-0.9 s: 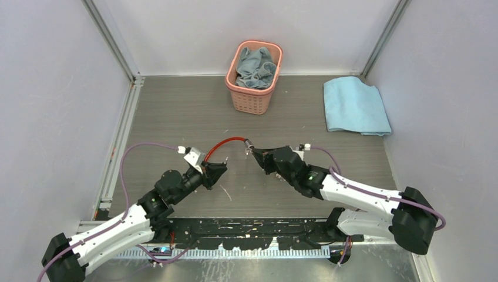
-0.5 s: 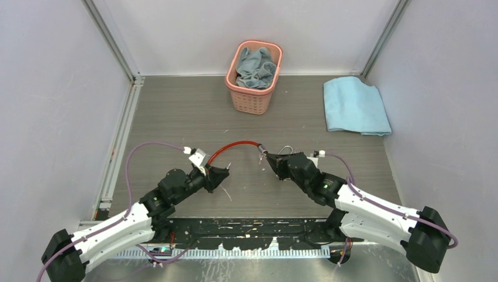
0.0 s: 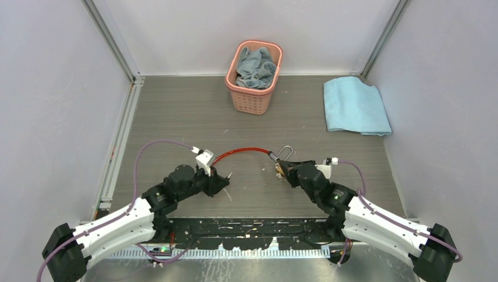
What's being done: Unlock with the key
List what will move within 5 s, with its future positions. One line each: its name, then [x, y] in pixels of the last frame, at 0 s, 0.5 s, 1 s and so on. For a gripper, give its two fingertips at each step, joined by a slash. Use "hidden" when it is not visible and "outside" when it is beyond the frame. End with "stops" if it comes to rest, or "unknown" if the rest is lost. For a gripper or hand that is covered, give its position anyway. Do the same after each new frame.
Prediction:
red cable lock: [230, 153] [231, 147] [230, 144] [228, 143] stops
robot's left gripper: [226, 180]/[227, 181] [215, 182]/[222, 185] [206, 184]/[221, 188] [200, 180]/[217, 182] [197, 179]/[213, 179] [202, 178]/[218, 177] [202, 175]/[218, 174] [187, 159]/[210, 158] [167, 136]/[192, 137] [153, 132]/[178, 130] [155, 138]/[177, 137]
robot's right gripper: [281, 162]/[281, 162] [289, 158]/[289, 158] [295, 150]/[295, 150] [298, 140]/[298, 141] [292, 127]/[292, 128] [296, 128]/[305, 136] [298, 116]/[311, 126] [300, 112]/[317, 122] [308, 107]/[328, 117] [315, 123]/[338, 129] [328, 131]/[349, 139]

